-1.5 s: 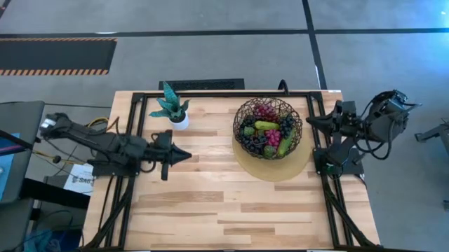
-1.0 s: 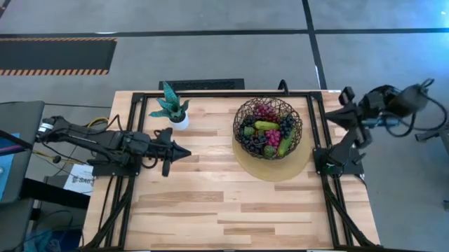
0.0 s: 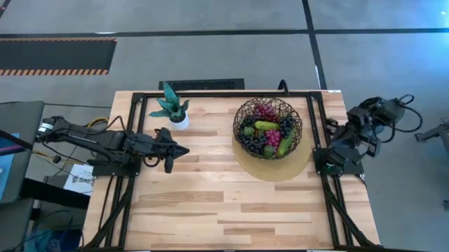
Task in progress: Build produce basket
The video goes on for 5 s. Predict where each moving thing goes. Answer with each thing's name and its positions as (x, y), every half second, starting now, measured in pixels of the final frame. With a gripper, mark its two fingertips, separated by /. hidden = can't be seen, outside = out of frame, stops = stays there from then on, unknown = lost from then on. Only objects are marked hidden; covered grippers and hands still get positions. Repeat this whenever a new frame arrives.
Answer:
robot's left gripper: (189, 151)/(189, 151) (189, 154)/(189, 154) (190, 153)/(190, 153) (191, 150)/(191, 150) (193, 148)/(193, 148) (187, 148)/(187, 148) (186, 149)/(186, 149) (187, 153)/(187, 153) (181, 155)/(181, 155) (178, 155)/(178, 155) (174, 152)/(174, 152)
robot's right gripper: (331, 146)/(329, 145) (323, 156)/(322, 154) (326, 123)/(326, 122) (329, 102)/(329, 100) (315, 114)/(315, 112) (318, 113)/(318, 111) (319, 117)/(319, 115) stops

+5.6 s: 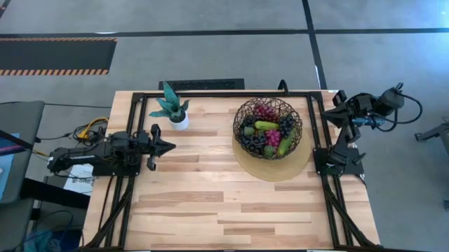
robot's left gripper: (176, 147)/(176, 147) (176, 147)/(176, 147) (176, 145)/(176, 145) (176, 145)/(176, 145) (176, 143)/(176, 143) (175, 150)/(175, 150) (177, 156)/(177, 156) stops
robot's right gripper: (322, 116)/(321, 114) (322, 115)/(322, 113) (322, 116)/(322, 114) (324, 132)/(323, 130) (326, 133)/(325, 131) (326, 133)/(325, 131) (326, 133)/(325, 131) (326, 133)/(325, 131) (320, 135)/(319, 133) (317, 125)/(316, 123) (316, 124)/(315, 122)

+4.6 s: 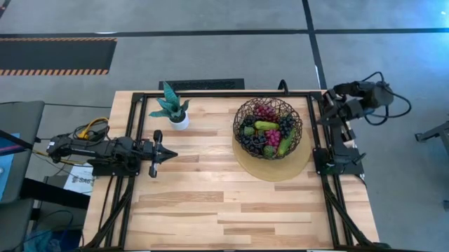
robot's right gripper: (317, 124)/(316, 122) (317, 123)/(317, 121) (332, 125)/(331, 123) (336, 138)/(336, 137) (335, 139)/(335, 137) (336, 148)/(336, 146) (323, 155)/(322, 153) (322, 152)/(322, 150) (316, 151)/(315, 149) (302, 155)/(301, 154) (290, 147)/(290, 146)

